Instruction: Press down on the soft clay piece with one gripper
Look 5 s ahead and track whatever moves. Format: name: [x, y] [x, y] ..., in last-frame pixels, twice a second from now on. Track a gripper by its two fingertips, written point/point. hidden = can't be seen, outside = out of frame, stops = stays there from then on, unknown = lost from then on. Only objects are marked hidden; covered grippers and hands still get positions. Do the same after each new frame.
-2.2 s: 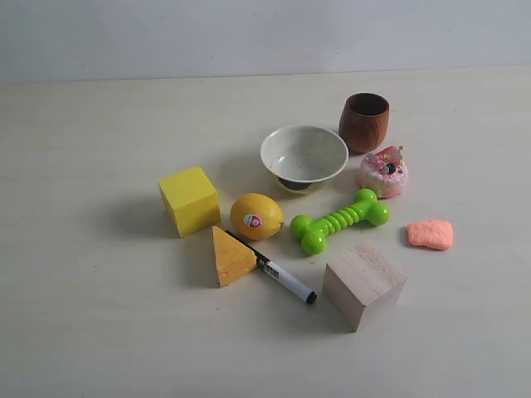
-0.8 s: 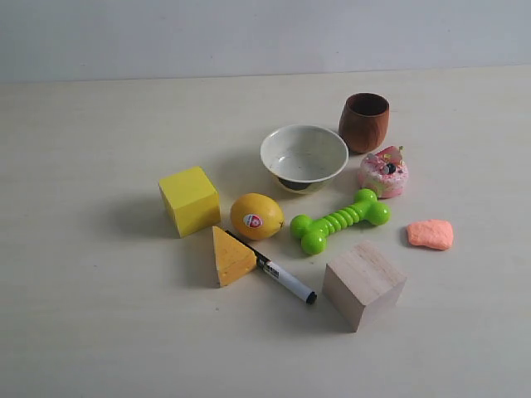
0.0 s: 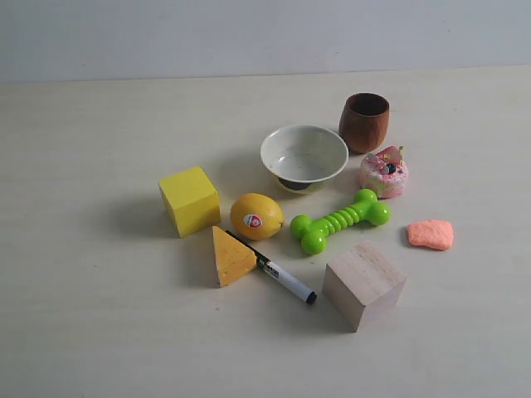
black gripper: outside outside [484, 105]/[485, 101] [456, 112]/[454, 103] [433, 160]/[429, 149] [434, 187]/[429, 177] [435, 214]/[429, 206] [436, 229]/[431, 221] [435, 235]/[429, 228] [432, 241]/[425, 233] [430, 241]/[423, 233]

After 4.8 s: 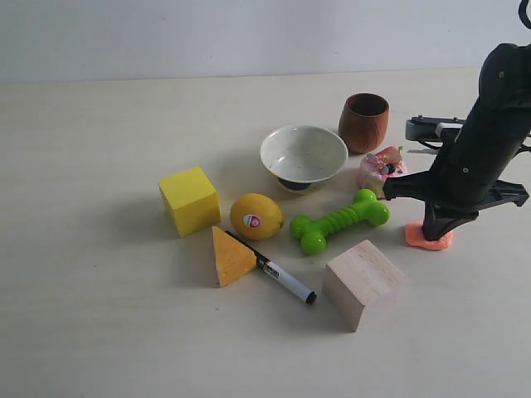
salmon pink clay piece: [428, 235] [427, 235] [428, 235] [428, 232] [426, 225] [419, 234] [412, 237] [404, 237] [410, 240] [414, 245] [413, 246]
black gripper: [431, 241]/[424, 233] [430, 241]/[422, 233] [430, 241]/[423, 233] [430, 238]/[423, 230] [429, 231]/[422, 222] [420, 239]/[410, 232] [413, 242]/[400, 235] [408, 243]/[399, 235] [413, 246]/[405, 237] [417, 249]/[405, 242] [417, 251]/[405, 244]

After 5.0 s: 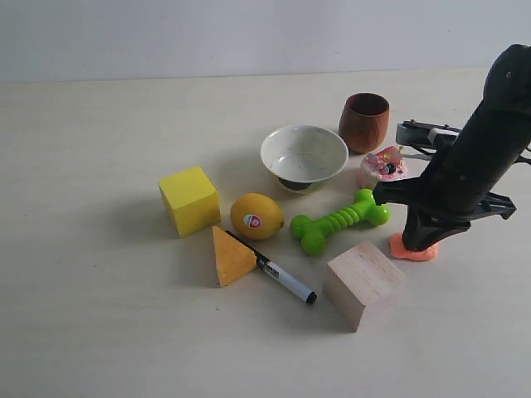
black gripper: [417, 251]/[405, 244] [419, 234]/[412, 226] [443, 115]/[441, 104] outside outside outside outside outside outside outside outside

